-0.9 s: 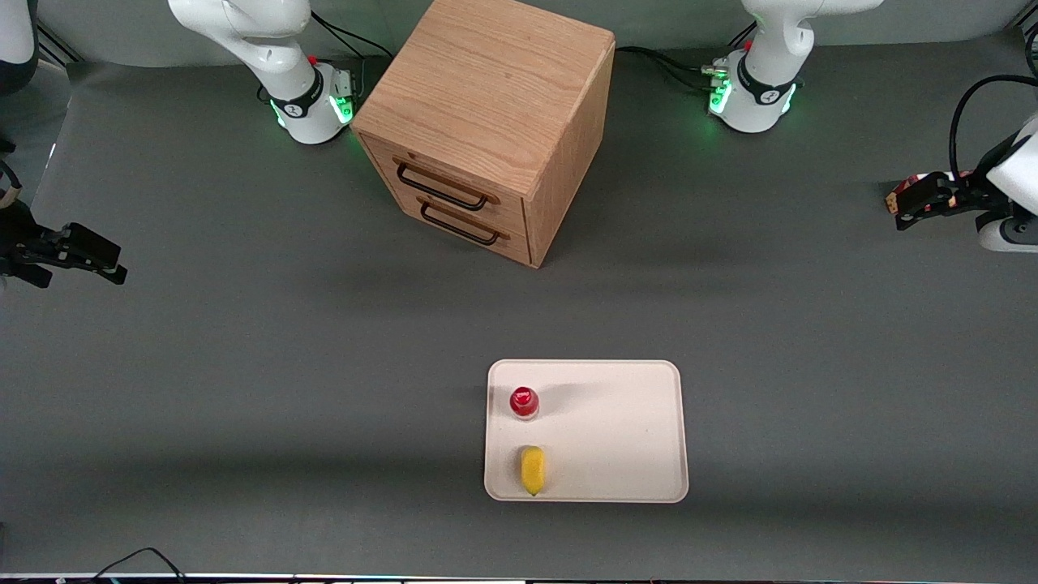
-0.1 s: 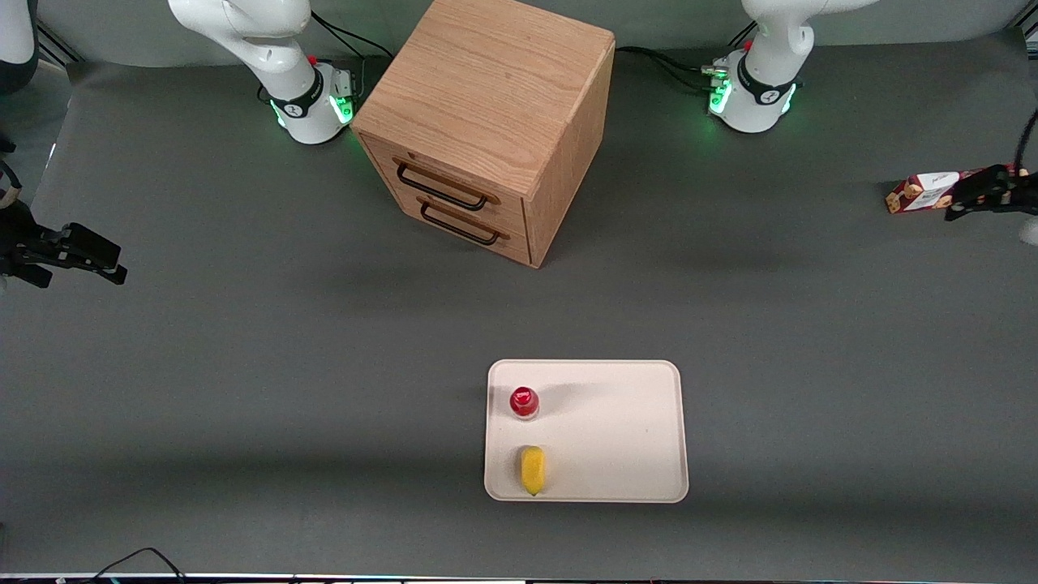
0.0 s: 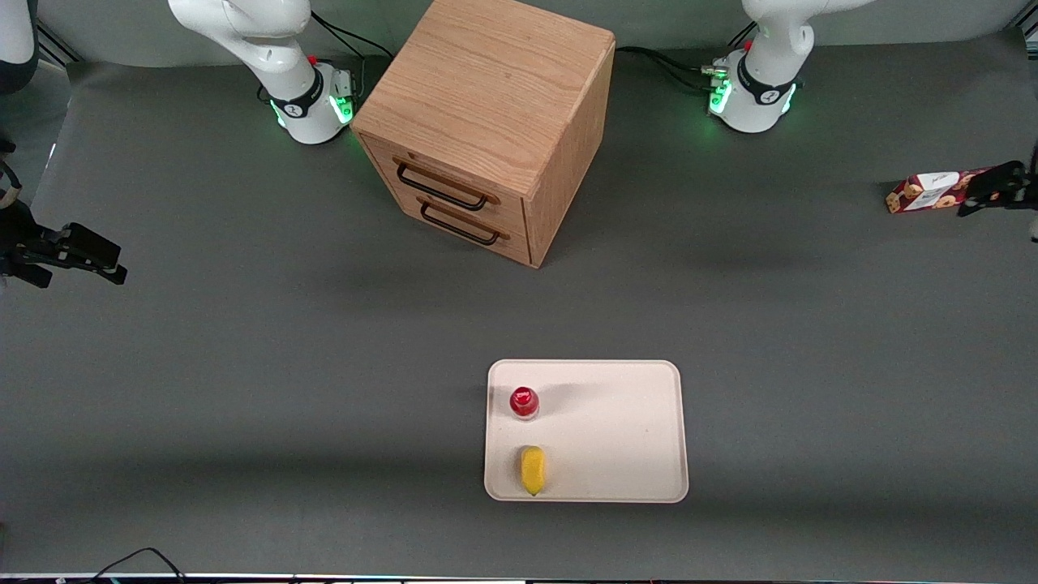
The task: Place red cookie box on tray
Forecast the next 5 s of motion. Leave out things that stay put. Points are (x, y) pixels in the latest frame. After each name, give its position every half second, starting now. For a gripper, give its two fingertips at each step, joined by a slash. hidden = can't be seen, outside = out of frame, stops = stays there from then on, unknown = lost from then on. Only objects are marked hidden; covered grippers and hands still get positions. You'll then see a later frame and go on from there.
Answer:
red cookie box: (957, 188) (957, 188) (957, 188) (957, 188) (957, 188) (957, 188) (957, 189) (962, 214) (968, 243) (930, 285) (867, 329)
gripper: (964, 210)/(1033, 234) (1027, 172)/outside (1014, 140)/outside (988, 139)/(1024, 171) (970, 151)/(1002, 182) (955, 158)/(981, 189) (959, 176)/(968, 187) (965, 191)/(966, 193) (984, 226)/(985, 228) (951, 271)/(954, 272) (871, 325)/(874, 325)

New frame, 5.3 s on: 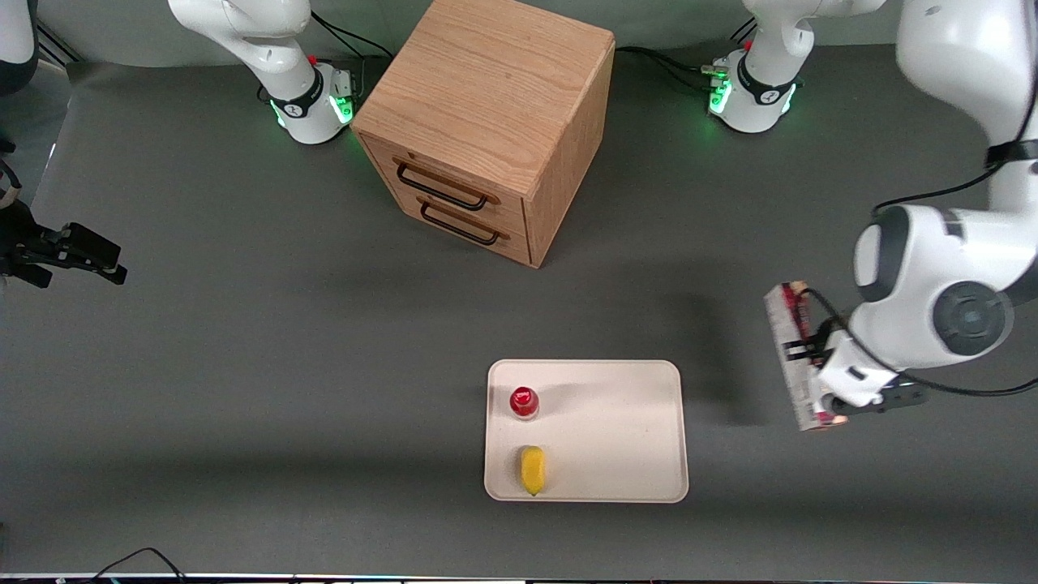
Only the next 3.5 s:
red cookie box: (803, 357) (707, 368) (662, 391) (665, 426) stops
gripper: (804, 350)/(806, 349) (700, 366)/(702, 365) (643, 380)/(646, 380) (658, 420)/(661, 420) (656, 422)/(668, 422) (650, 414)/(699, 413) (748, 408)/(806, 402) (841, 350)/(907, 346)

